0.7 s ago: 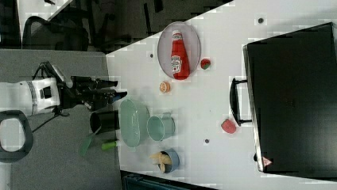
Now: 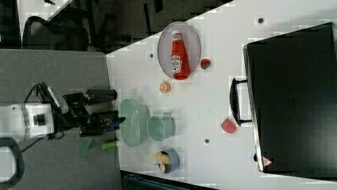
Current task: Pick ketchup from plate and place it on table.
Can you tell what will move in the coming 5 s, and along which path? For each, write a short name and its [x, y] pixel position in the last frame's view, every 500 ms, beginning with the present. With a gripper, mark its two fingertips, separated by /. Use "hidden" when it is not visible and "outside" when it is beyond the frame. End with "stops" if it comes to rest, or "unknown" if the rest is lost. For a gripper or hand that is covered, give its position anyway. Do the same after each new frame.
red ketchup bottle: [180, 57] [180, 57] [180, 57] [180, 57] [180, 56] [180, 55] [178, 54] [175, 54] [156, 56] [136, 58] [130, 66]
black robot gripper: [125, 119]/[119, 126] [149, 108]/[138, 104] [166, 93]/[154, 84] [173, 71]/[164, 67] [183, 60]/[175, 58] [189, 60]/[181, 58] [188, 57]/[181, 56] [186, 56]/[180, 55] [169, 60]/[162, 60] [151, 64]/[145, 65] [146, 73]/[139, 75]

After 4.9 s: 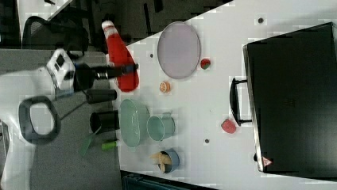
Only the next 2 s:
red ketchup bottle: [122, 59] [156, 85] [188, 109] [196, 109] [203, 109]
black robot gripper: [138, 67]/[132, 69] [170, 92]/[164, 92] [200, 116]/[192, 112] [194, 110]/[182, 105] [188, 105]/[172, 98]

